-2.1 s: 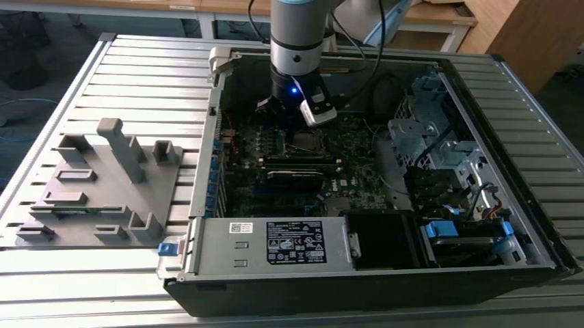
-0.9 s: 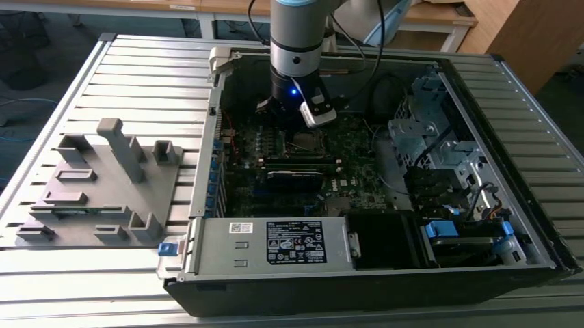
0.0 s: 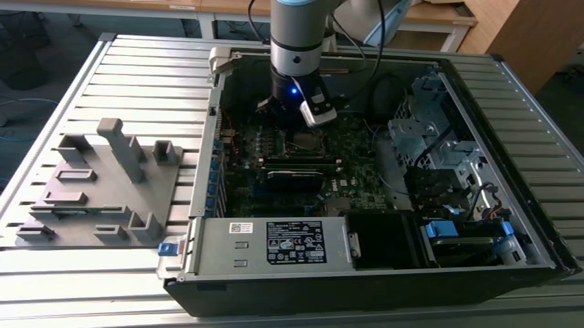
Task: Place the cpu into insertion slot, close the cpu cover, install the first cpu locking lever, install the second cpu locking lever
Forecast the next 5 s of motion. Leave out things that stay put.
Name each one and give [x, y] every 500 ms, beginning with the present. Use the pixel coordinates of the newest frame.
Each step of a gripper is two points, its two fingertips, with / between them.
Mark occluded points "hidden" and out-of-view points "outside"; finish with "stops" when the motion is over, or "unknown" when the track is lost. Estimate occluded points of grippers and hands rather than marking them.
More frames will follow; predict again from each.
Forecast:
gripper: [291, 142]/[291, 142] [291, 139]/[291, 139] [292, 137]/[291, 137] [294, 137]/[294, 137] [299, 137]/[299, 137] [305, 137]/[305, 137] stops

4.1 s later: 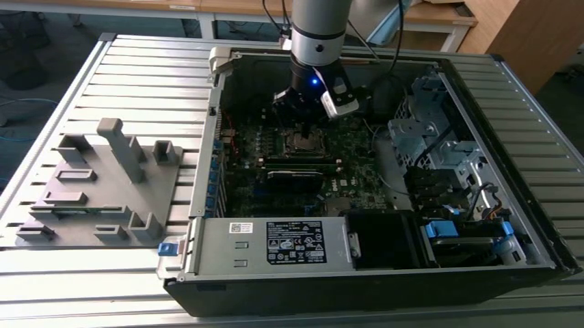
gripper: [306, 135]/[306, 135] [306, 135]/[306, 135] [307, 133]/[307, 133] [307, 131]/[307, 131] [307, 131]/[307, 131] [307, 131]/[307, 131] [304, 131]/[304, 131] [300, 131]/[300, 131] [293, 131]/[293, 131] [287, 132]/[287, 132] [287, 132]/[287, 132]

